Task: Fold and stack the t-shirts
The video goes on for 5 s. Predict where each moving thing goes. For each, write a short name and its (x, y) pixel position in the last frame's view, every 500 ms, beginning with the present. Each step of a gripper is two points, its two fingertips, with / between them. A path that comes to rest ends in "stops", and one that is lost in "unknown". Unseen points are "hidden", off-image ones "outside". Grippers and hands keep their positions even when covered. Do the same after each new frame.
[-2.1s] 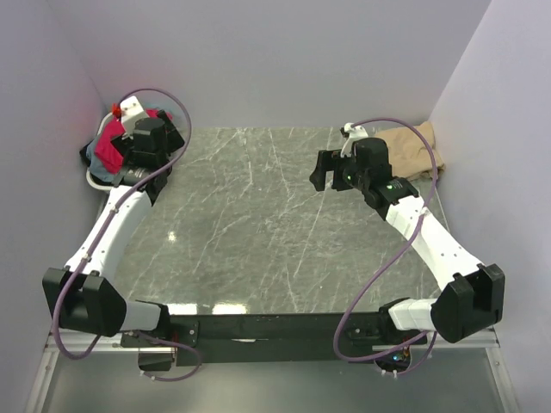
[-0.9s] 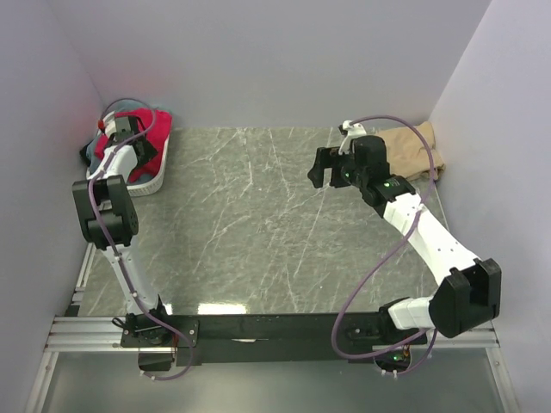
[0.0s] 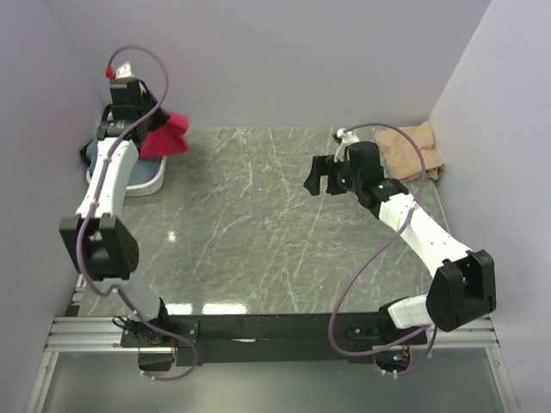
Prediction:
red t-shirt: (162, 135) (241, 189) (260, 229) (260, 229) (268, 224) (305, 204) (286, 223) (239, 237) (239, 237) (239, 237) (262, 229)
robot's left gripper: (166, 115)/(166, 115) (244, 173)/(244, 173) (239, 216)/(265, 215) (240, 220)/(264, 219) (259, 221)/(259, 221) (345, 187)/(345, 187) (239, 203)/(240, 203) (215, 212)/(241, 206) (218, 208)/(243, 203) (220, 210)/(242, 205) (227, 209)/(227, 209)
robot's right gripper: (304, 183)/(329, 179) (325, 173)/(354, 171) (315, 199)/(341, 198) (302, 219)/(325, 219) (305, 217)/(330, 217) (331, 205)/(358, 210) (348, 201)/(375, 210) (308, 226)/(331, 231) (285, 241)/(303, 245) (282, 241)/(285, 242) (299, 212)/(299, 212)

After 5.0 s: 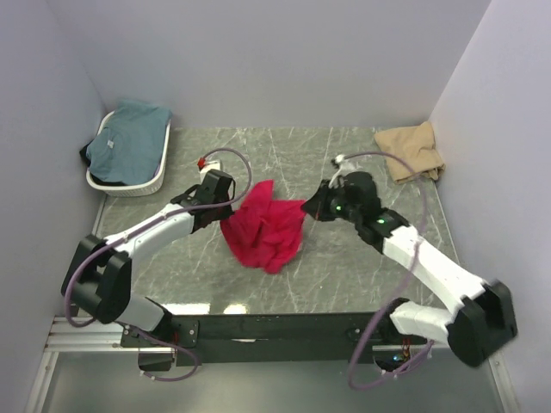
red t-shirt: (263, 228) (312, 225) (333, 229) (308, 207) (335, 212) (339, 217) (339, 219) (339, 219) (331, 217) (306, 208) (277, 223)
robot's left gripper: (226, 209)/(226, 209) (204, 219)/(231, 210) (246, 212)/(270, 206) (236, 198)/(261, 191) (259, 204)/(283, 200) (301, 202)/(320, 201) (316, 206)/(337, 207) (325, 206)/(325, 206) (291, 188)/(291, 188) (217, 192)/(217, 192) (154, 199)/(154, 199)
robot's right gripper: (302, 206)/(302, 206) (338, 181)/(338, 181) (317, 155)/(317, 155) (351, 159)/(351, 159) (367, 154)/(367, 154) (360, 165)/(360, 165) (361, 166)/(361, 166) (361, 169)/(361, 169) (376, 172)/(376, 172) (395, 175)/(395, 175) (423, 184)/(423, 184)

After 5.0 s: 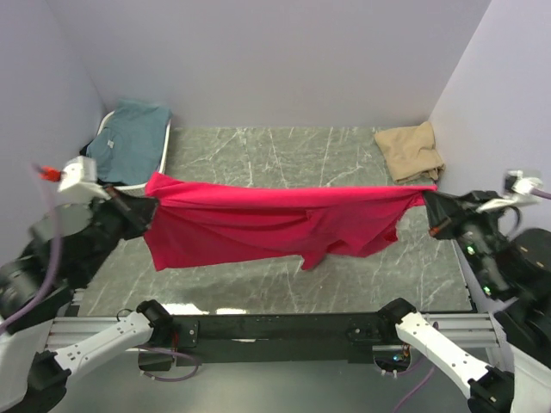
red t-shirt: (275, 221) (290, 238) (286, 241) (284, 233) (279, 210) (278, 204) (278, 205) stops
robot's left gripper: (157, 199)/(157, 199) (145, 211)/(145, 211) (203, 205)/(203, 205) (213, 193)/(214, 192) (211, 164)/(213, 163) (200, 160)/(224, 153) (191, 193)/(216, 182) (182, 233)/(207, 219) (179, 238)/(203, 223) (190, 227)/(194, 225) (192, 227)/(192, 227)
robot's right gripper: (421, 184)/(421, 184) (434, 184)/(434, 184) (361, 179)/(361, 179) (353, 170)/(353, 170) (349, 149)/(349, 149) (351, 145)/(371, 151) (351, 167)/(374, 174) (341, 226)/(360, 235) (341, 231)/(357, 240) (341, 243)/(342, 243) (348, 239)/(348, 239)

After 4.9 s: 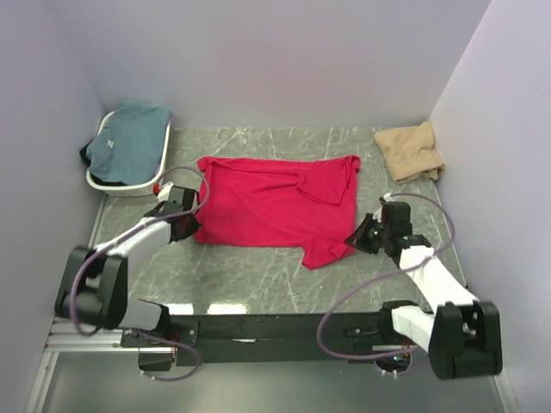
red t-shirt: (280, 206) (281, 218) (283, 225) stops
robot's left gripper: (193, 229)/(193, 229) (192, 242)/(192, 242) (179, 249)/(204, 231) (202, 203)/(224, 190) (205, 193)/(224, 181) (207, 189)/(225, 177) (207, 185)/(222, 175) (203, 185)/(219, 175) (196, 191)/(210, 181) (196, 187)/(211, 175) (195, 184)/(210, 171)
robot's right gripper: (346, 241)/(346, 241) (357, 244)/(357, 244) (358, 228)/(377, 242) (349, 204)/(362, 215) (347, 196)/(357, 206) (345, 199)/(355, 209) (346, 204)/(350, 208) (346, 203)/(347, 204) stops

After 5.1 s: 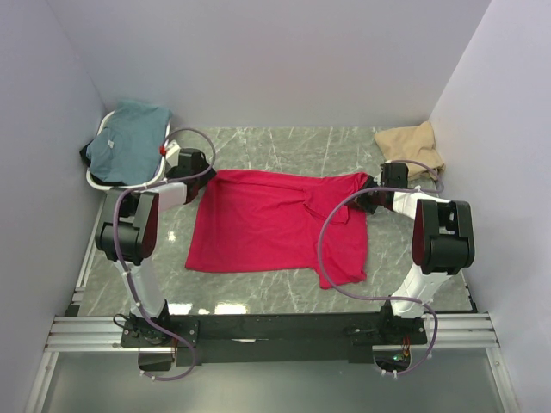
red t-shirt: (283, 225) (283, 225) (278, 223) (275, 219) (275, 209) (276, 194) (283, 197) (284, 253) (269, 306) (276, 285) (278, 246)
robot's left gripper: (195, 183)/(210, 170) (203, 175)/(206, 172) (200, 166)/(200, 166) (187, 149)/(187, 149) (185, 136)/(185, 136) (184, 140)/(184, 140) (159, 143)/(159, 143) (129, 213)/(129, 213) (82, 249)/(82, 249) (161, 204)/(161, 204) (186, 179)/(186, 179)
robot's right gripper: (346, 203)/(346, 204) (346, 202)/(346, 202) (348, 196)/(348, 196) (359, 167)/(359, 167) (369, 135)/(369, 135) (373, 126)/(373, 126) (398, 137)/(398, 137) (424, 207)/(424, 207) (442, 242)/(442, 242) (394, 175)/(394, 175) (372, 160)/(372, 160)

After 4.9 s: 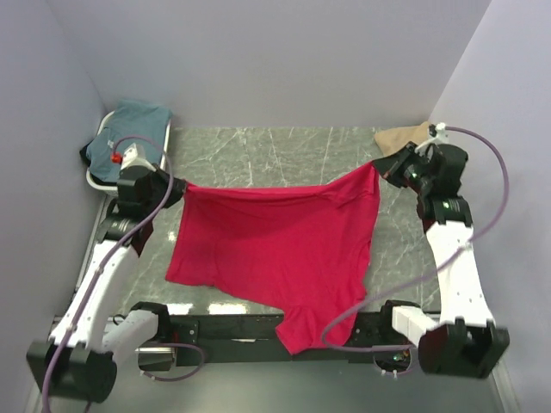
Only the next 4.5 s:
red t-shirt: (279, 248) (280, 229) (286, 217) (286, 223) stops
robot's left gripper: (184, 182)/(184, 182) (205, 159)/(205, 159) (207, 156)/(208, 156) (201, 173)/(205, 171) (196, 179)/(211, 170) (200, 182)/(212, 174) (206, 171)/(206, 171) (200, 172)/(200, 172) (192, 171)/(192, 171) (197, 181)/(199, 180)
robot's right gripper: (374, 161)/(374, 161) (359, 129)/(359, 129) (348, 138)/(348, 138) (354, 167)/(354, 167) (354, 190)/(354, 190) (352, 190)/(352, 190) (350, 190)/(350, 190) (358, 189)/(358, 189) (364, 192)/(364, 192) (364, 197)/(364, 197)

